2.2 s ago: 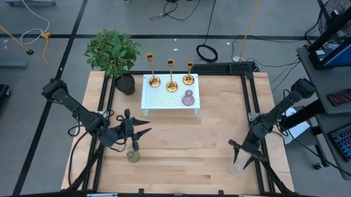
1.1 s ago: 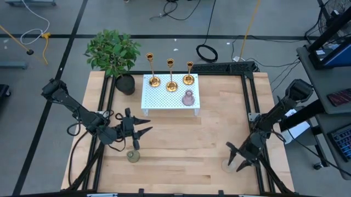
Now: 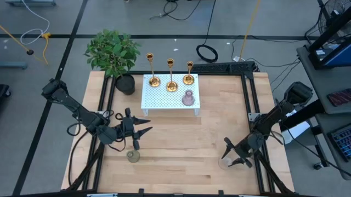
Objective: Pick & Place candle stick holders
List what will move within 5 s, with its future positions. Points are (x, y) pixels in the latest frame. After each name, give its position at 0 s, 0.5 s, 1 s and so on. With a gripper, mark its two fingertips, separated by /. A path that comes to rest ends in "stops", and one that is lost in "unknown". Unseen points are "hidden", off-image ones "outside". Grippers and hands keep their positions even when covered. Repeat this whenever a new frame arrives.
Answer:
clear glass candle holder: (225, 163) (220, 158) (214, 153) (209, 149) (205, 144) (190, 132) (175, 113) (170, 100) (171, 97) stops
robot's right gripper: (229, 165)/(223, 159) (217, 157)/(214, 151) (209, 155)/(206, 147) (207, 153)/(204, 144) (204, 148)/(202, 143) (184, 134)/(183, 129) (168, 110)/(169, 105) (163, 100)/(165, 95) (165, 96)/(167, 91) stops

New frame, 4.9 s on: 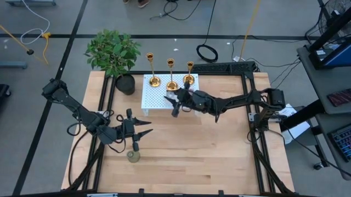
robot's left gripper: (151, 123)/(153, 129) (151, 123)/(153, 129) (152, 123)/(153, 129) (152, 123)/(153, 129) (152, 123)/(153, 129) (152, 123)/(153, 129) (150, 128)/(150, 134) (142, 142)/(142, 148) (134, 149)/(133, 155) (134, 152)/(134, 162) (130, 145)/(131, 157)
robot's right gripper: (164, 96)/(166, 92) (161, 99)/(164, 94) (159, 97)/(162, 93) (162, 95)/(165, 91) (162, 92)/(167, 87) (162, 91)/(167, 85) (165, 88)/(170, 81) (164, 97)/(169, 89) (163, 118)/(165, 109) (162, 125)/(163, 116) (162, 125)/(163, 116)

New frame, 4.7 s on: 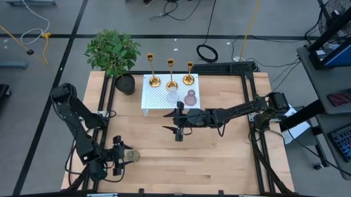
green glass candle holder: (133, 156) (133, 155) (134, 153) (136, 149) (141, 142) (150, 131) (155, 118) (156, 103) (155, 99) stops
robot's left gripper: (133, 149)/(133, 161) (131, 147)/(132, 159) (132, 146)/(133, 156) (136, 144)/(136, 149) (140, 136)/(142, 141) (151, 126)/(153, 131) (154, 111)/(157, 116) (155, 95)/(158, 99) (154, 91)/(158, 95) (150, 87)/(157, 95) (147, 92)/(152, 100)
robot's right gripper: (162, 125)/(163, 116) (163, 125)/(163, 116) (163, 125)/(163, 116) (163, 125)/(163, 116) (167, 124)/(167, 115) (178, 119)/(179, 109) (180, 118)/(181, 108) (180, 118)/(181, 108) (181, 118)/(181, 108) (184, 119)/(184, 108) (198, 116)/(198, 107)

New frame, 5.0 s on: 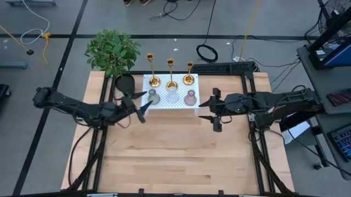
robot's left gripper: (147, 92)/(152, 100) (142, 102)/(142, 103) (134, 105)/(134, 105) (134, 115)/(134, 115) (133, 118)/(133, 118) (135, 112)/(135, 112) (137, 111)/(137, 111) stops
robot's right gripper: (198, 116)/(198, 107) (210, 114)/(210, 113) (218, 114)/(218, 114) (221, 119)/(221, 119) (223, 120)/(223, 120) (223, 121)/(223, 121) stops

